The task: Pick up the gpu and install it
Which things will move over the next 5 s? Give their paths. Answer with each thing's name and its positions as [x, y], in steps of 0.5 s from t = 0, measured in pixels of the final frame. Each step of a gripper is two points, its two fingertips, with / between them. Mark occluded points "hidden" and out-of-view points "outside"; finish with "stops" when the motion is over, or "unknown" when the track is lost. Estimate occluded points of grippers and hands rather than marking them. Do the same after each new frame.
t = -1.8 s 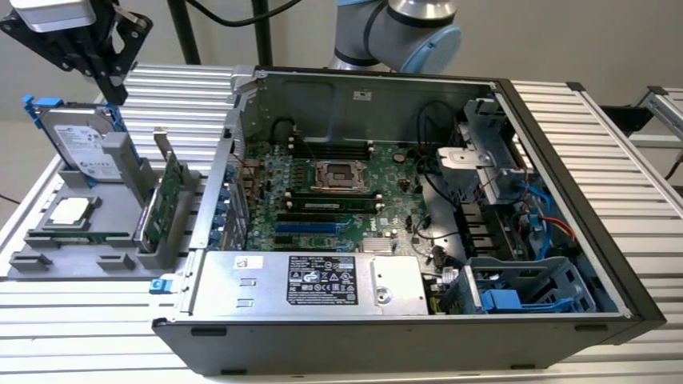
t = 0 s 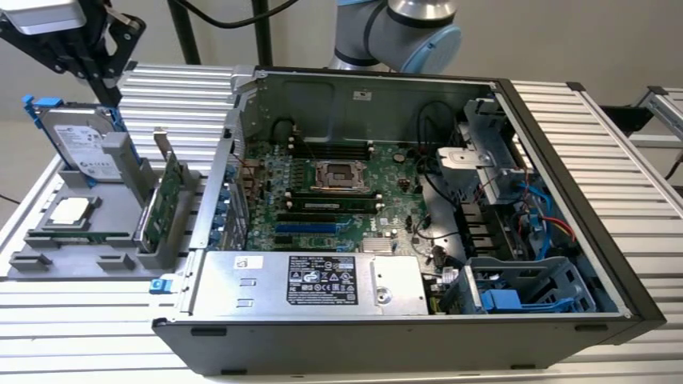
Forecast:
gripper: [114, 103]/[114, 103] [112, 104]/[112, 104] [110, 104]/[110, 104] [108, 105]/[108, 105] [106, 106]/[106, 106] [104, 107]/[104, 107] [102, 107]/[102, 107] stops

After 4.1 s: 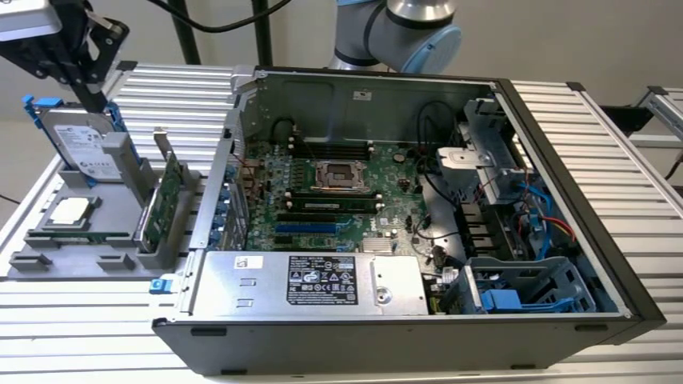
gripper: [99, 108]/[99, 108] [98, 109]/[98, 109] [97, 110]/[97, 110] [96, 111]/[96, 111] [95, 112]/[95, 112] [94, 113]/[94, 113] [93, 115]/[93, 115] [92, 117]/[92, 117] stops

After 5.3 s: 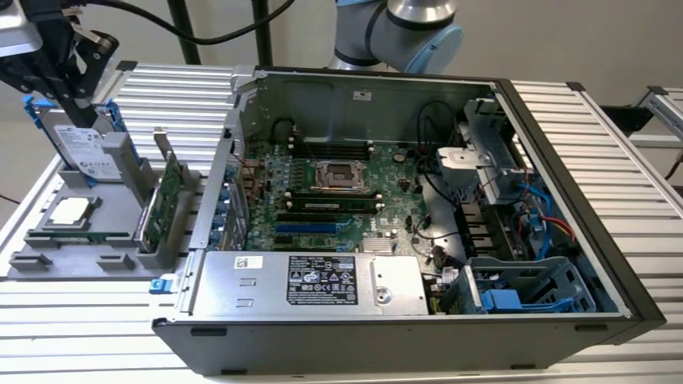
gripper: [88, 123]/[88, 123] [87, 125]/[87, 125] [86, 127]/[86, 127] [85, 128]/[85, 128] [86, 129]/[86, 129] [87, 129]/[87, 129] [87, 129]/[87, 129] [87, 129]/[87, 129] [88, 131]/[88, 131] [90, 133]/[90, 133] [92, 136]/[92, 136]

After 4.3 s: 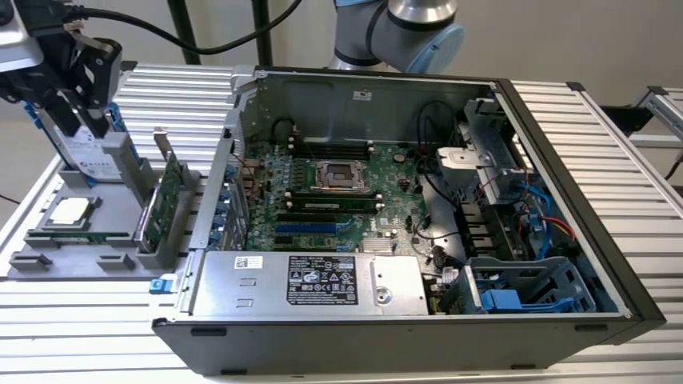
gripper: [89, 132]/[89, 132] [91, 135]/[91, 135] [93, 137]/[93, 137] [93, 137]/[93, 137] [93, 137]/[93, 137] [94, 137]/[91, 137] [129, 130]/[43, 127] [129, 130]/[43, 127] [131, 132]/[45, 129] [133, 136]/[48, 133] [135, 139]/[51, 136]

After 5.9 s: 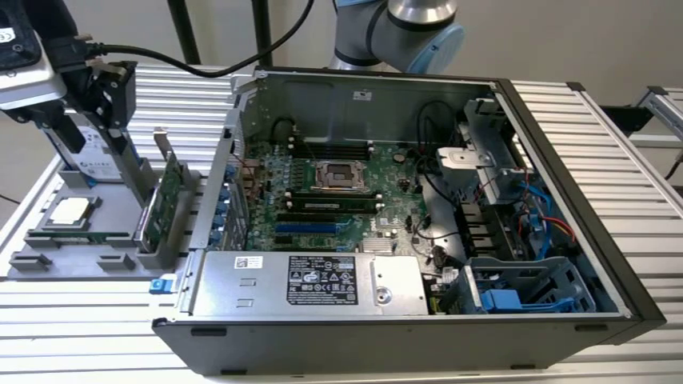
gripper: [136, 143]/[54, 140] [137, 143]/[54, 140] [137, 144]/[55, 142] [138, 146]/[56, 143] [139, 148]/[58, 145] [140, 150]/[59, 148] [141, 152]/[61, 150] [142, 153]/[61, 150] [142, 153]/[61, 151] [143, 155]/[63, 152] [144, 158]/[65, 155]

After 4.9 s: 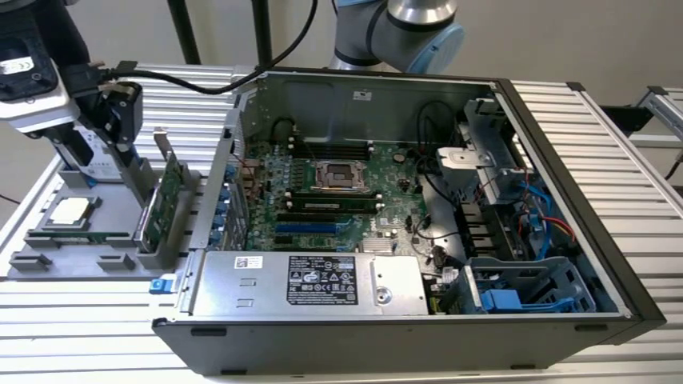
gripper: [144, 157]/[64, 154] [145, 160]/[67, 157] [148, 162]/[71, 160] [151, 164]/[74, 162] [153, 166]/[77, 164] [155, 168]/[79, 166] [156, 170]/[80, 168] [157, 172]/[82, 170] [158, 174]/[84, 172] stops

